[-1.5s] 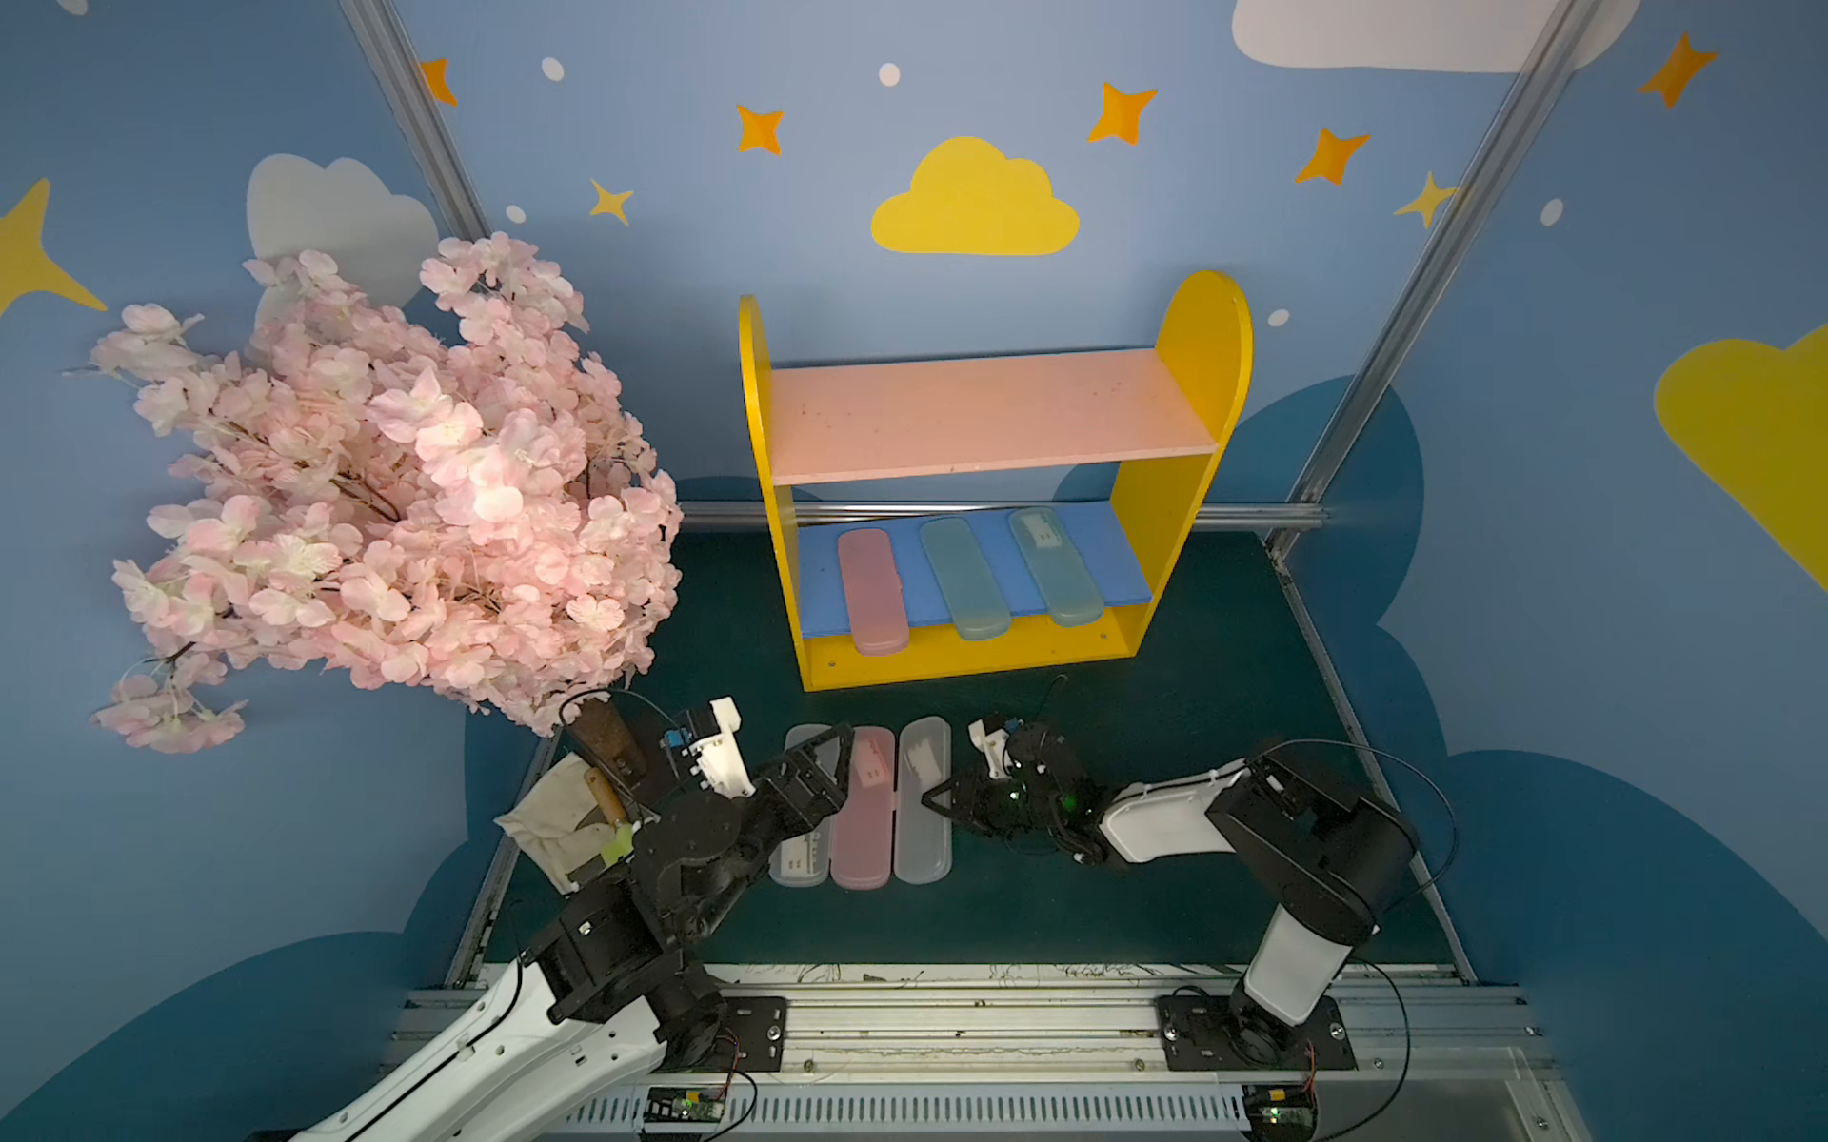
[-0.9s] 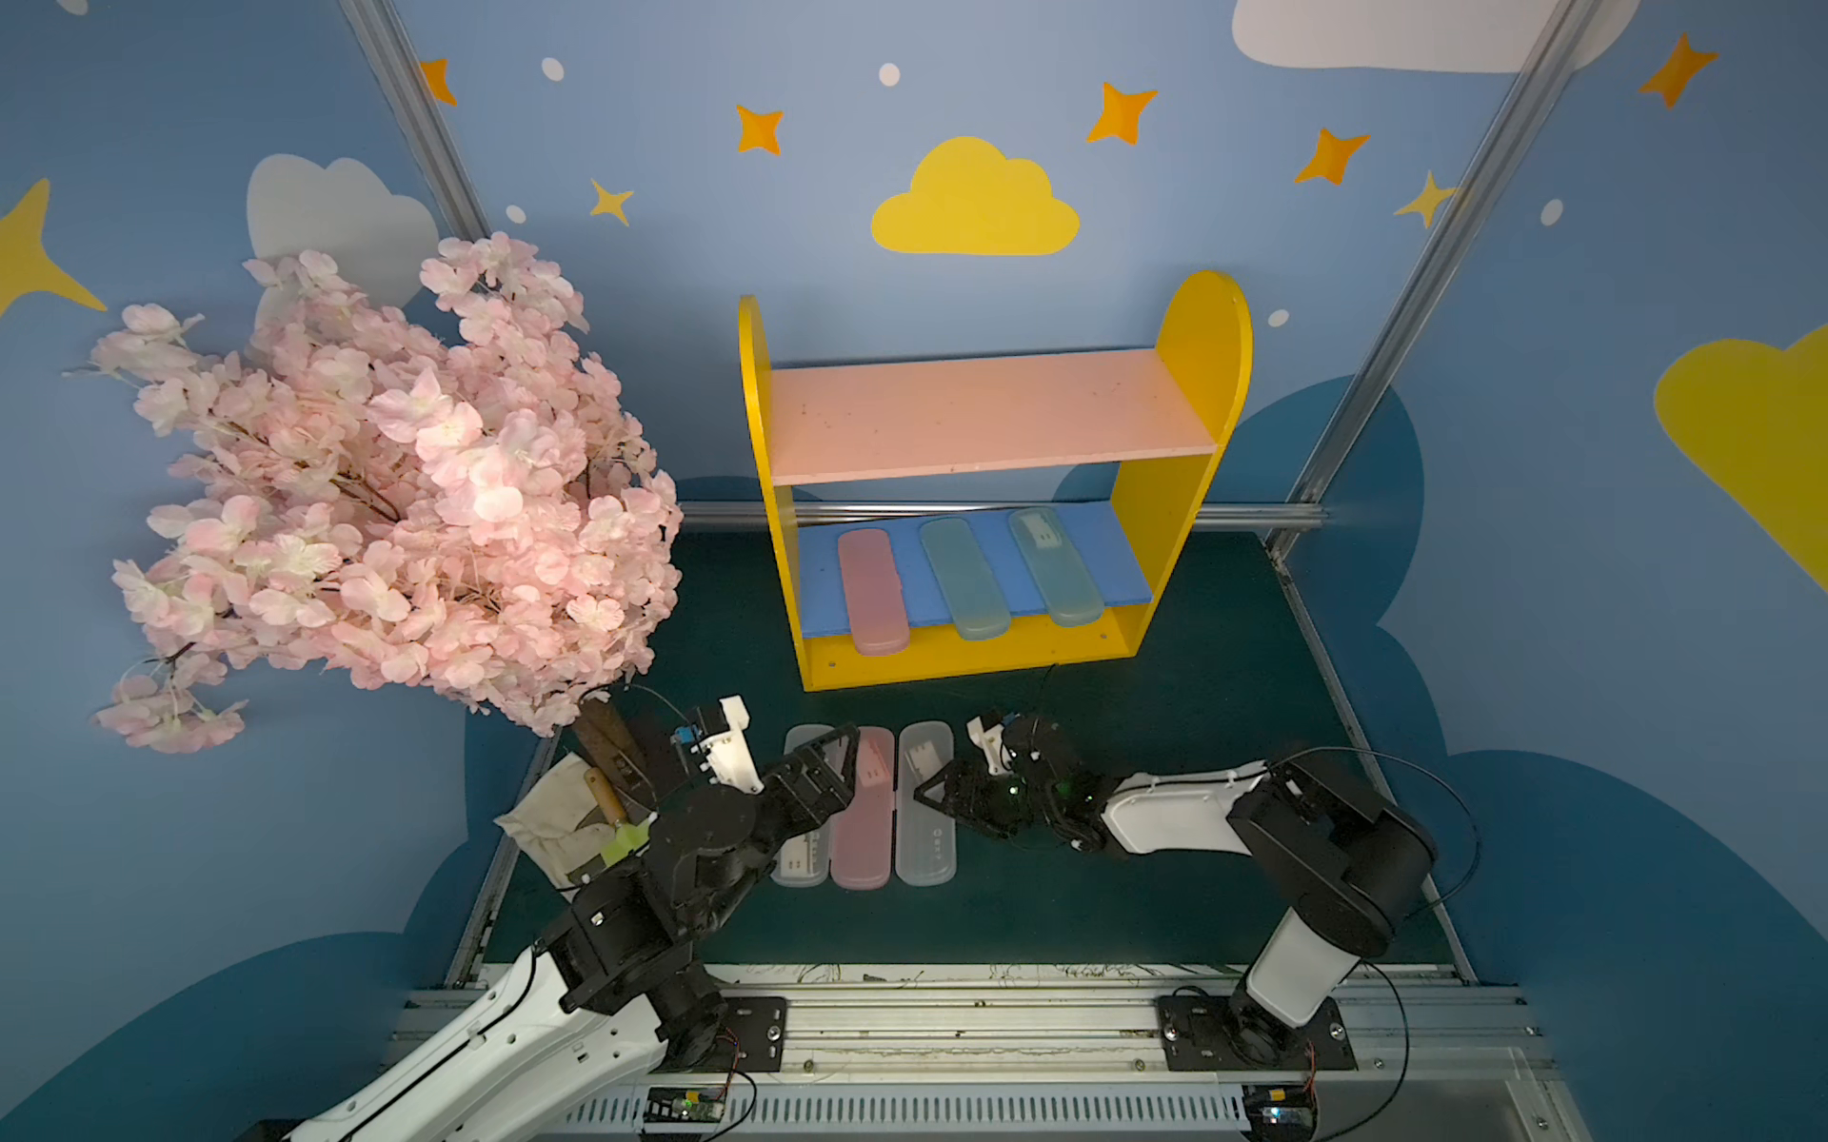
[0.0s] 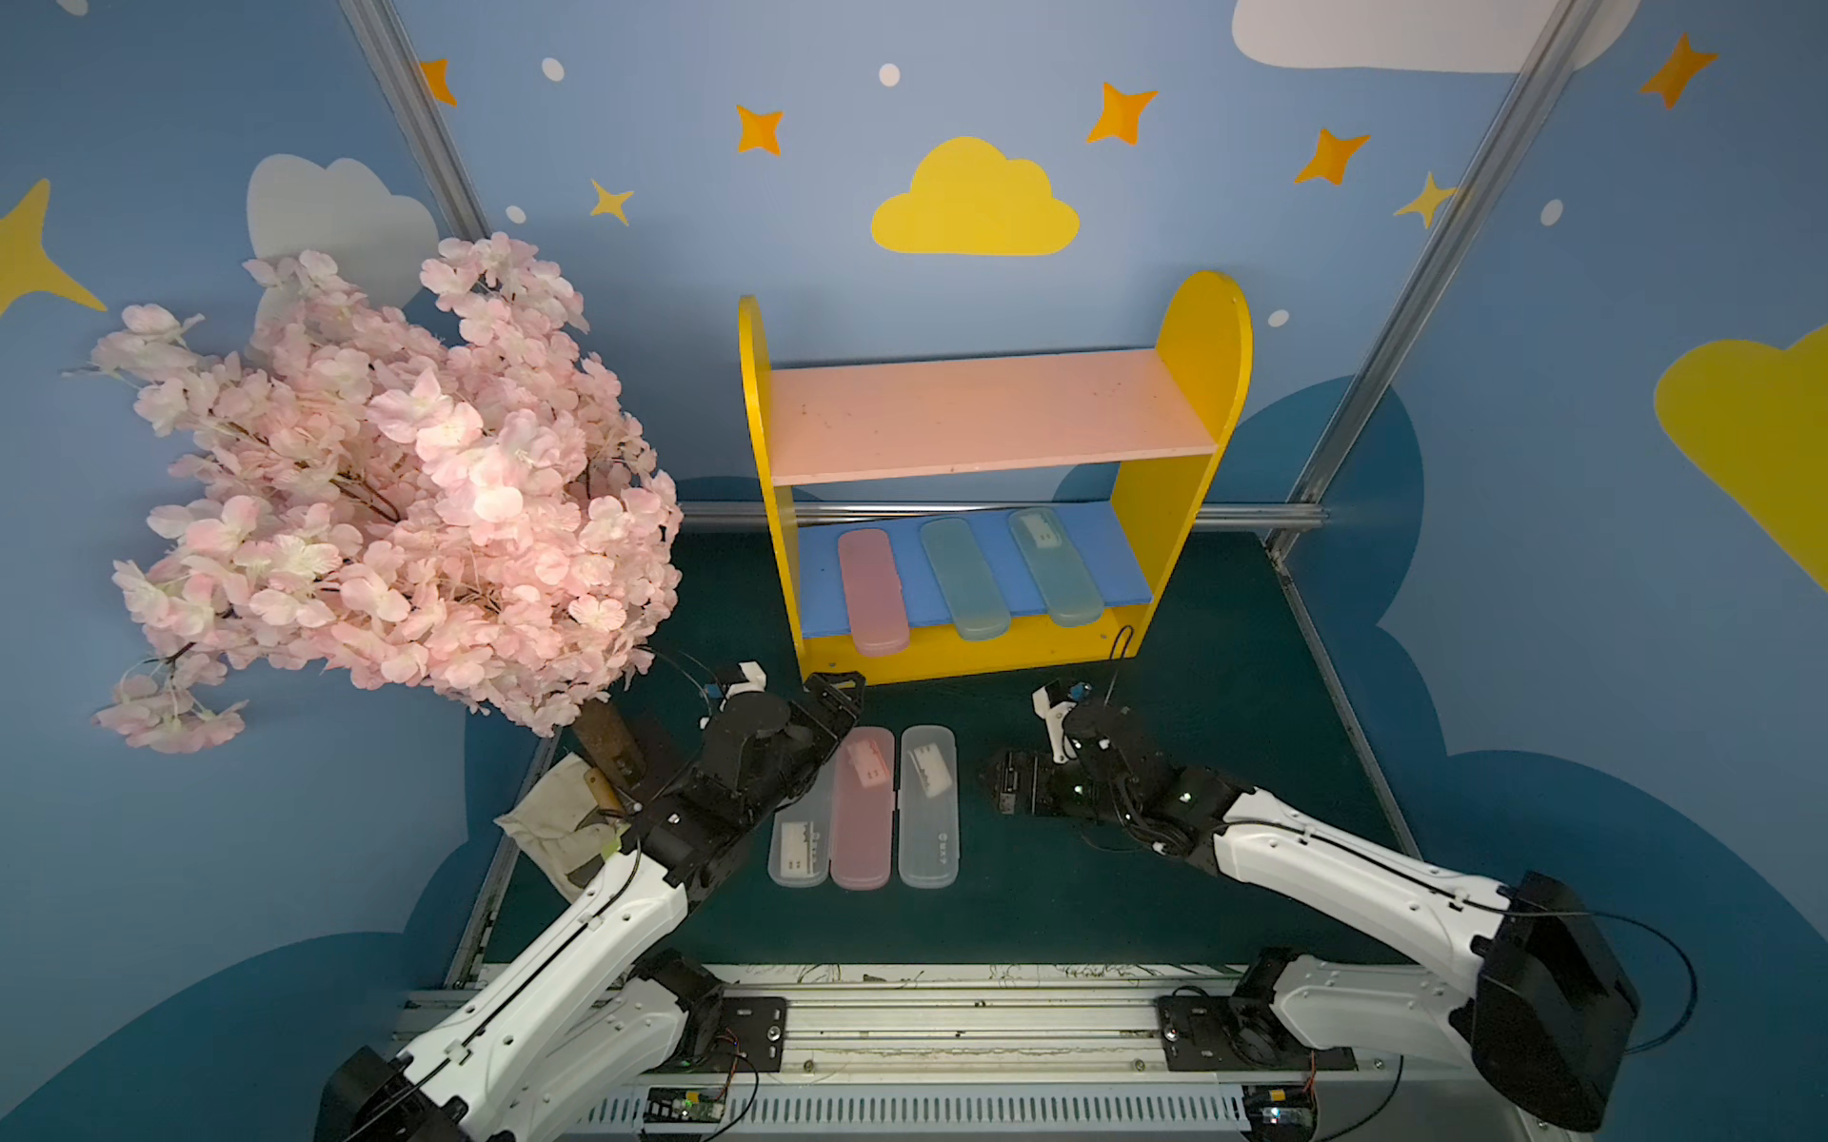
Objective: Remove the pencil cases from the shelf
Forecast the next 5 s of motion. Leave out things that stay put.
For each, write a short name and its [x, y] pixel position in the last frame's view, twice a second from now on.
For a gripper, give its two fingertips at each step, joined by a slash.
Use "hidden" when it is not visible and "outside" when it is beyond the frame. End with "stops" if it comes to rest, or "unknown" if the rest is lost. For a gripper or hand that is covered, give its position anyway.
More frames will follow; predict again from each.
pink pencil case: [874, 591] [874, 591] [874, 591] [874, 591] [877, 585] [866, 581] [914, 563] [963, 622] [995, 657] [1009, 669] [1017, 669]
left gripper: [860, 677]/[854, 705] [868, 644]/[863, 669] [877, 611]/[871, 634] [883, 620]/[877, 640] [885, 622]/[880, 637] [882, 611]/[879, 625] [922, 612]/[916, 624] [957, 679]/[951, 688] [980, 721]/[974, 729] [989, 734]/[983, 743] [995, 735]/[984, 749]
right gripper: [988, 765]/[997, 791] [1024, 765]/[1034, 791] [1060, 765]/[1071, 791] [1063, 765]/[1074, 791] [1065, 765]/[1077, 791] [1065, 765]/[1076, 791] [1055, 763]/[1067, 789] [1034, 728]/[1050, 753] [1024, 685]/[1039, 710] [1021, 660]/[1032, 677] [1020, 655]/[1028, 666]

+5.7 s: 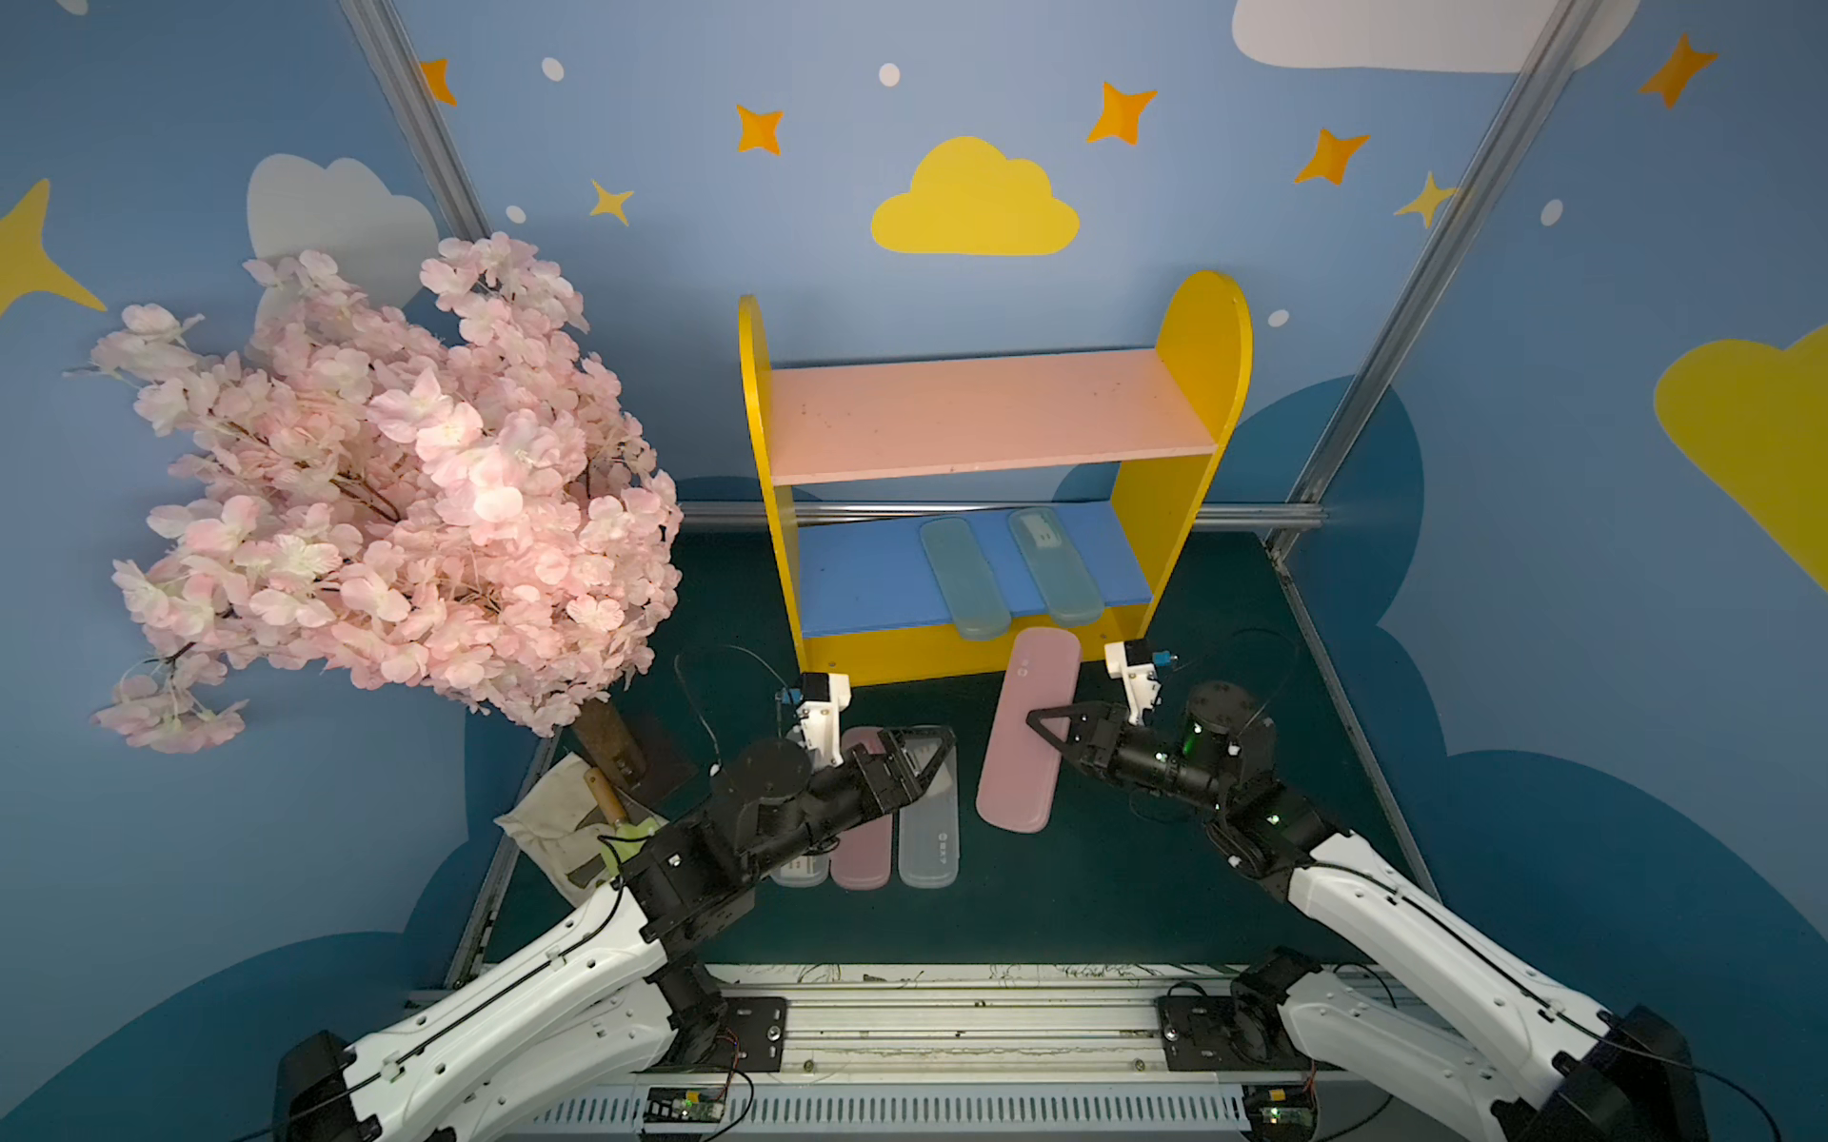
pink pencil case: [1028, 731] [1025, 799] [1005, 805] stops
left gripper: [951, 734]/[937, 759] [928, 745]/[917, 771] [903, 745]/[888, 774] [902, 748]/[888, 777] [900, 748]/[885, 777] [900, 748]/[885, 777] [941, 721]/[930, 750] [960, 662]/[951, 691] [976, 624]/[973, 650] [981, 610]/[977, 634] [980, 611]/[976, 629]
right gripper: [1025, 714]/[1034, 725] [1020, 785]/[1025, 794] [997, 791]/[1005, 799] [987, 788]/[992, 796] [980, 785]/[985, 794] [977, 785]/[991, 799] [1003, 775]/[1015, 795] [1057, 751]/[1068, 777] [1093, 765]/[1104, 791] stops

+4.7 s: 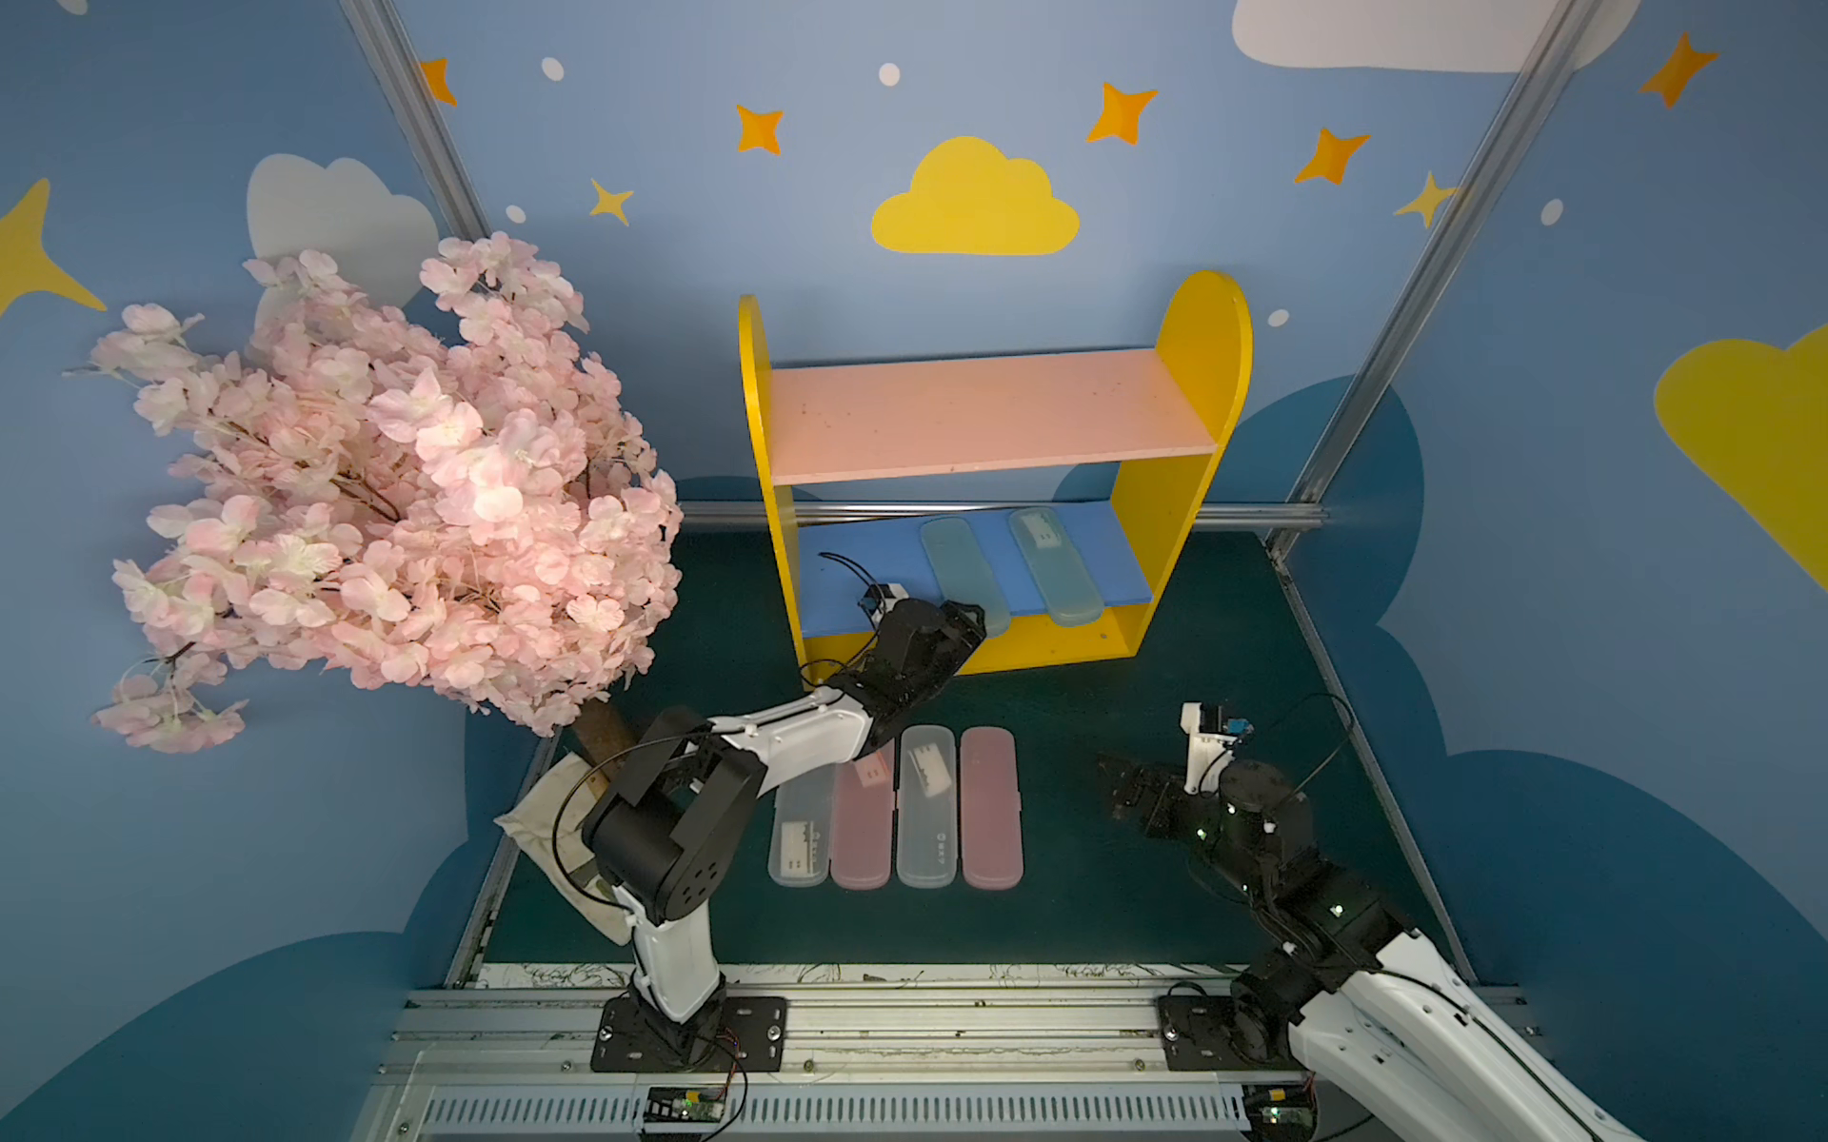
blue pencil case: [965, 577] [967, 575] [974, 577] [976, 592] [980, 620] [1002, 644] [1018, 661] [1026, 664] [1024, 668] [1034, 702] [1062, 772]
left gripper: [983, 608]/[977, 631] [979, 612]/[975, 627] [978, 612]/[974, 624] [970, 627]/[965, 638] [961, 664]/[955, 675] [970, 698]/[964, 707] [977, 718]/[972, 726] [983, 722]/[977, 731] [988, 721]/[977, 737] [973, 725]/[957, 749] [945, 739]/[931, 765]
right gripper: [1100, 765]/[1111, 791] [1104, 767]/[1113, 793] [1105, 768]/[1115, 795] [1088, 760]/[1101, 787] [1056, 731]/[1070, 757] [1040, 688]/[1055, 714] [1031, 661]/[1041, 678] [1030, 649]/[1038, 660] [1028, 651]/[1037, 662] [1037, 684]/[1044, 695] [1060, 752]/[1066, 762]

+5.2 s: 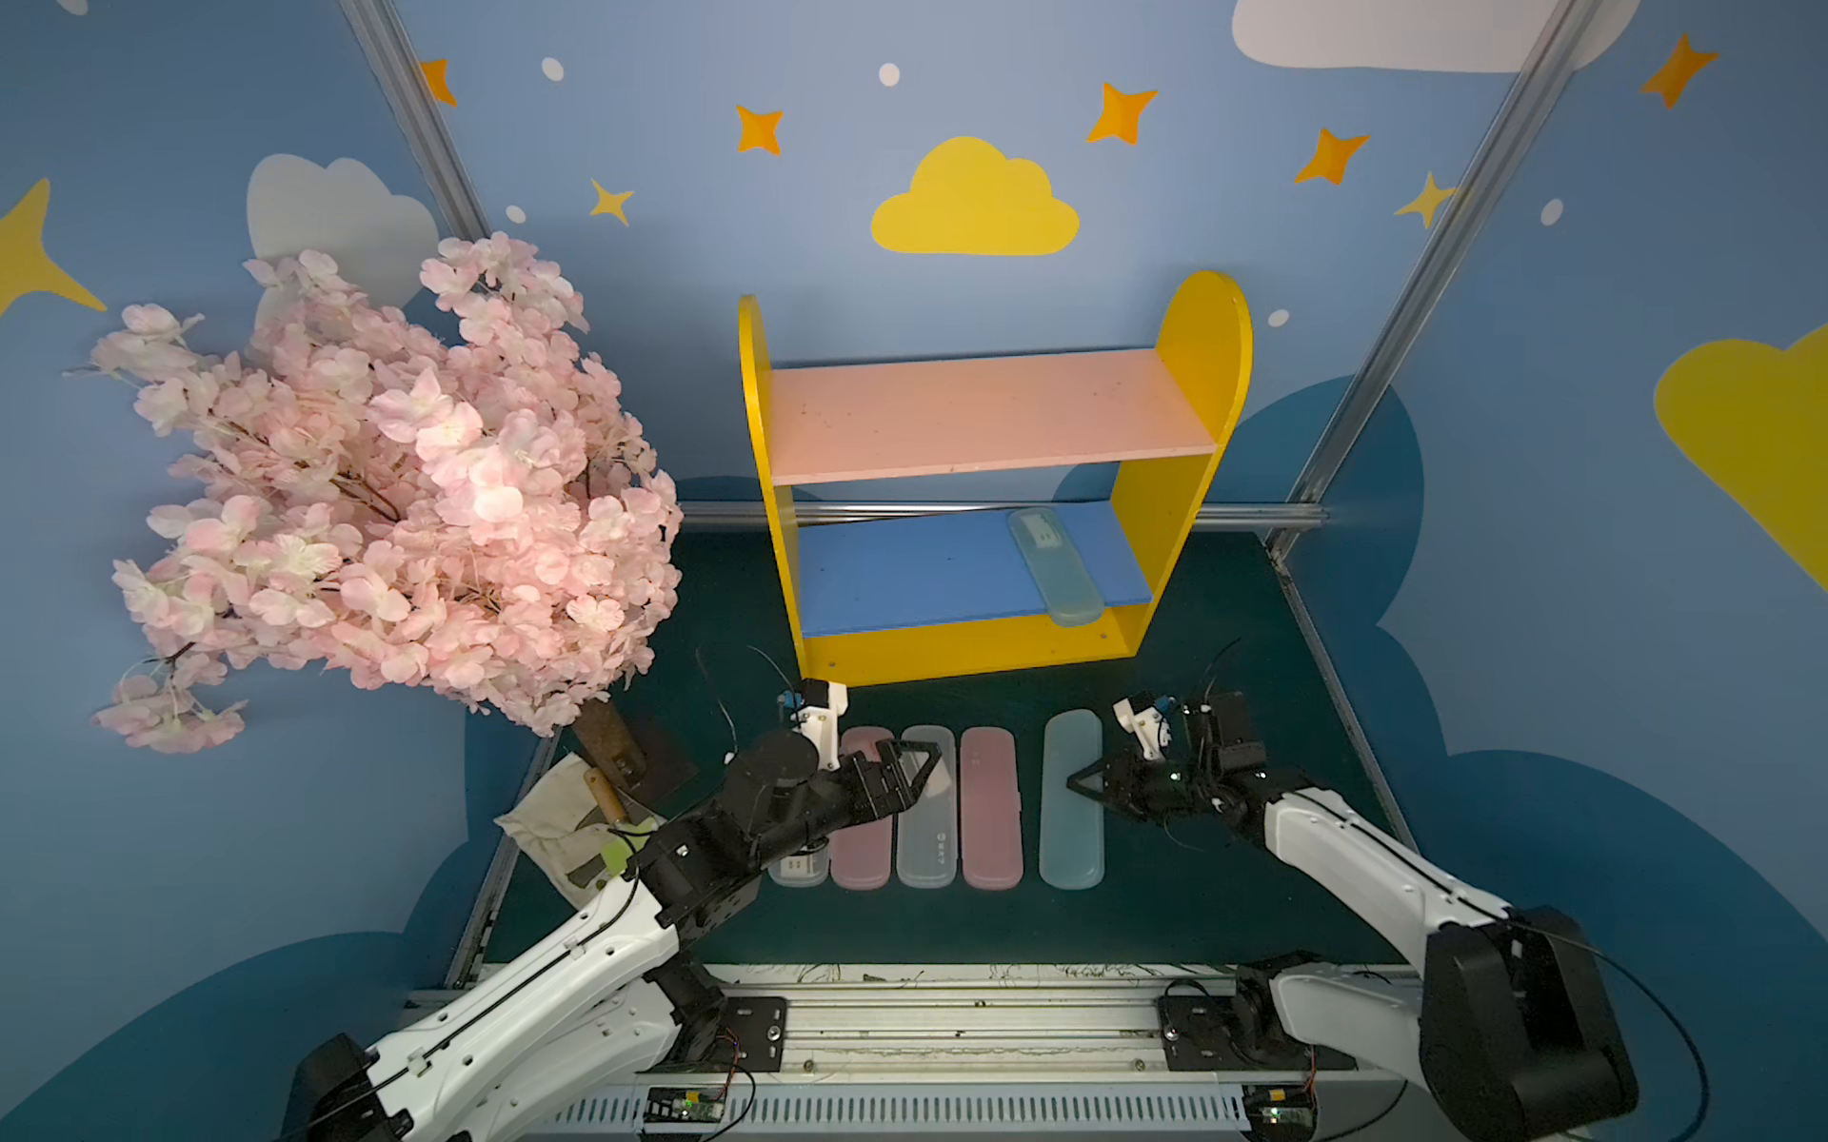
left gripper: [940, 745]/[925, 771] [931, 745]/[920, 771] [931, 745]/[920, 771] [934, 745]/[923, 771] [977, 698]/[968, 726] [1026, 656]/[1018, 682] [1071, 620]/[1063, 645] [1077, 600]/[1071, 622] stops
right gripper: [1068, 779]/[1074, 788] [1048, 785]/[1057, 794] [1043, 782]/[1048, 791] [1040, 782]/[1051, 797] [1064, 766]/[1074, 786] [1108, 754]/[1119, 779] [1151, 748]/[1160, 777] stops

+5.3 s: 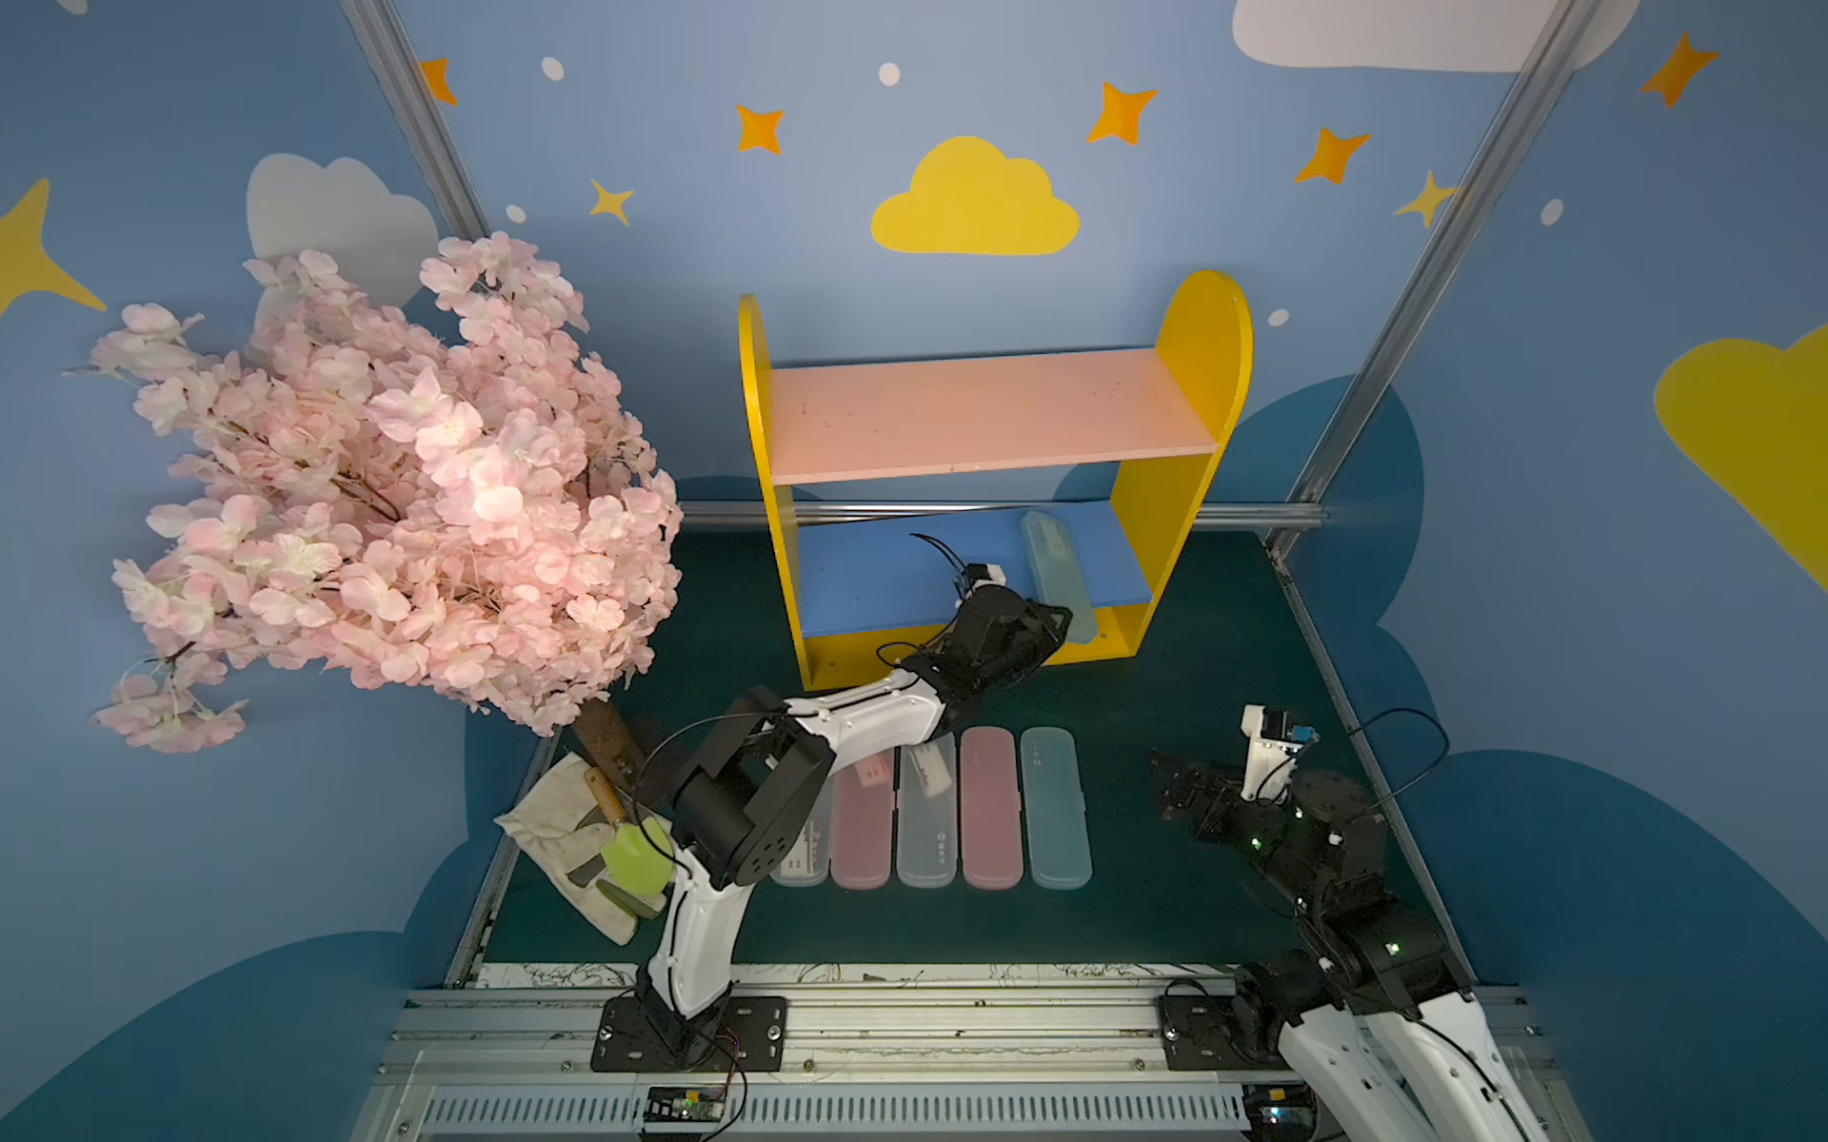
blue pencil case with label: [1057, 577] [1048, 609] [1040, 641] [1042, 655] [1049, 656] [1052, 666] [1070, 702] [1104, 747] [1109, 772] [1114, 797] [1111, 799]
left gripper: [1071, 611]/[1065, 622] [1050, 651]/[1044, 662] [1028, 692]/[1023, 701] [1022, 711]/[1016, 720] [1026, 716]/[1018, 727] [1025, 714]/[1013, 731] [990, 717]/[974, 742] [942, 734]/[928, 760] [934, 735]/[919, 763] stops
right gripper: [1157, 762]/[1165, 791] [1125, 733]/[1137, 760] [1092, 703]/[1108, 729] [1073, 681]/[1087, 703] [1061, 664]/[1072, 679] [1052, 662]/[1060, 673] [1068, 697]/[1076, 708] [1099, 740]/[1107, 751] [1103, 763]/[1110, 772] [1108, 785]/[1114, 794] [1102, 788]/[1111, 797]

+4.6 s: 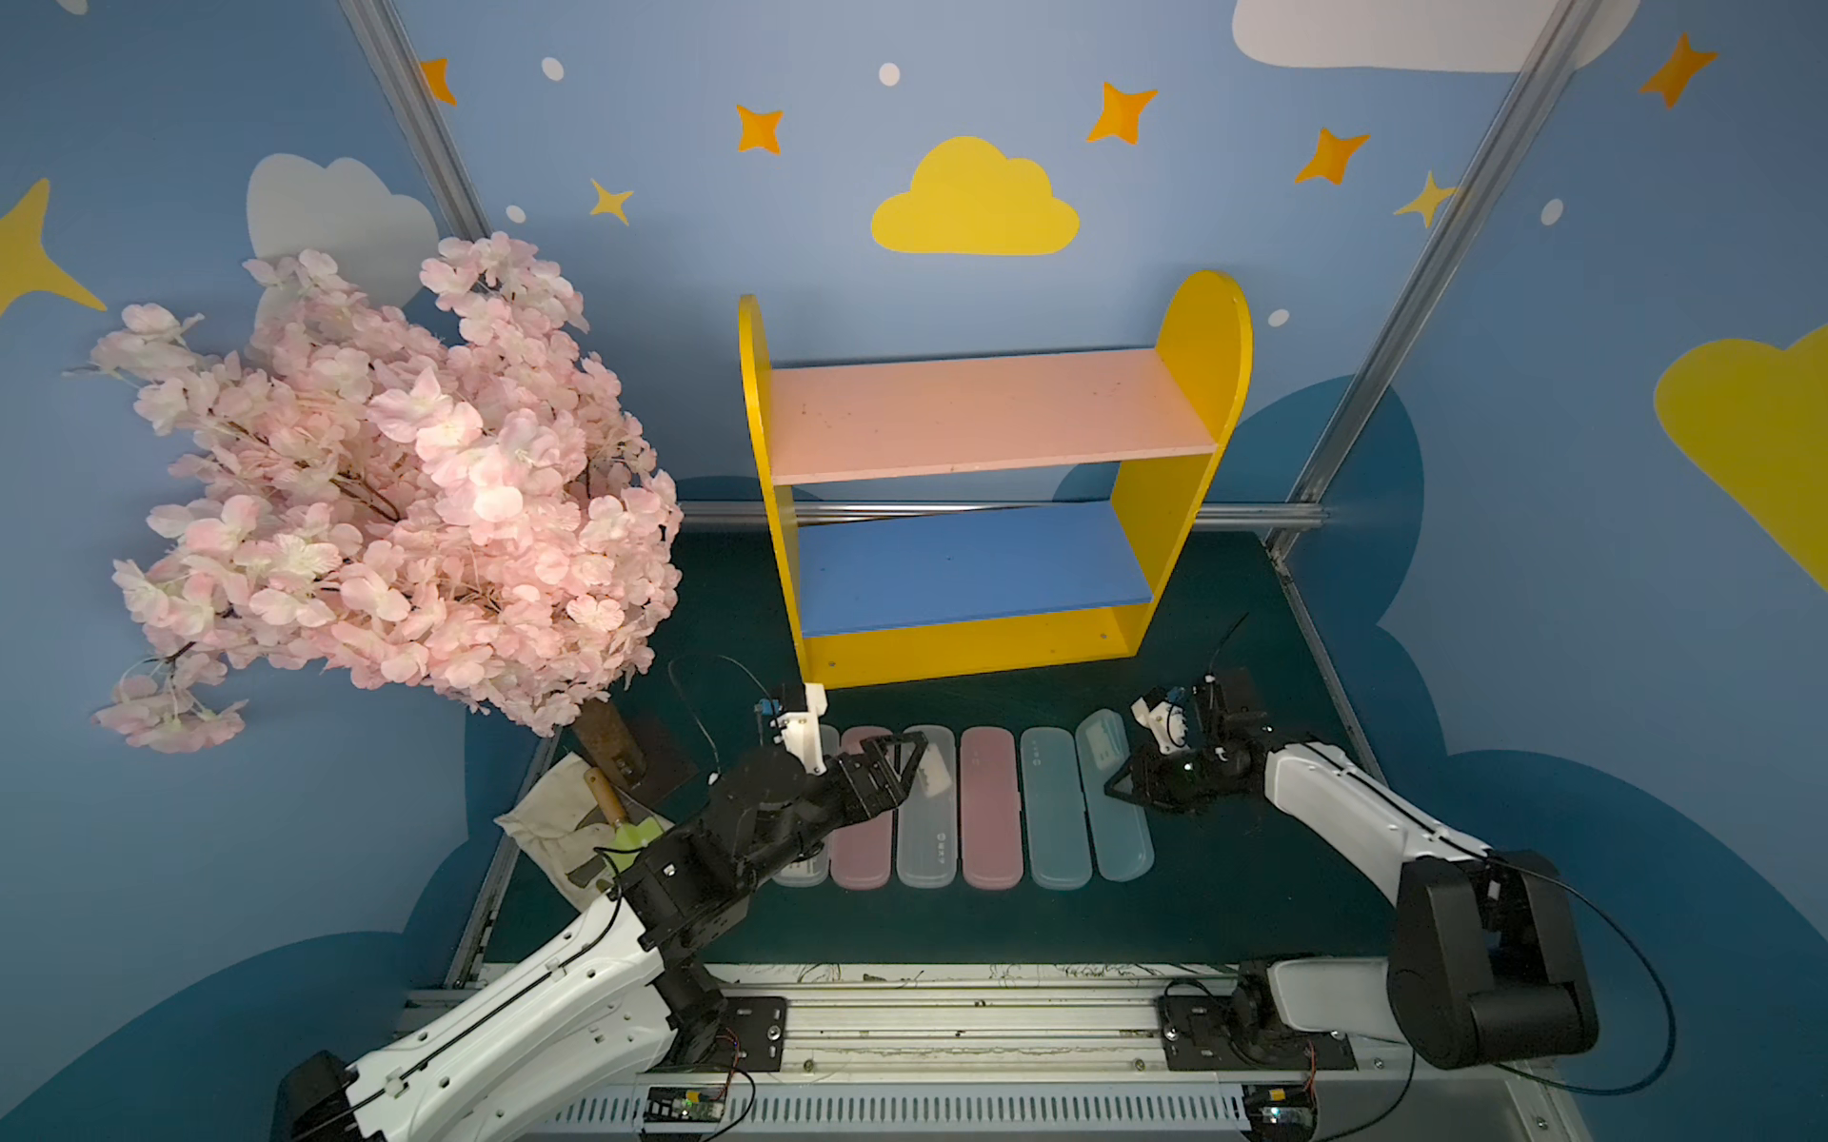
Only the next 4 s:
left gripper: [925, 737]/[911, 765] [921, 737]/[907, 766] [912, 739]/[900, 768] [871, 747]/[862, 776] [818, 735]/[820, 763] [766, 724]/[771, 755] [757, 714]/[760, 745] [766, 704]/[769, 736] [771, 705]/[774, 736]
right gripper: [1105, 785]/[1114, 794] [1102, 788]/[1112, 797] [1102, 788]/[1114, 799] [1110, 777]/[1119, 794] [1135, 747]/[1144, 772] [1158, 739]/[1161, 769] [1168, 731]/[1168, 762] [1180, 721]/[1178, 753] [1172, 698]/[1172, 730]

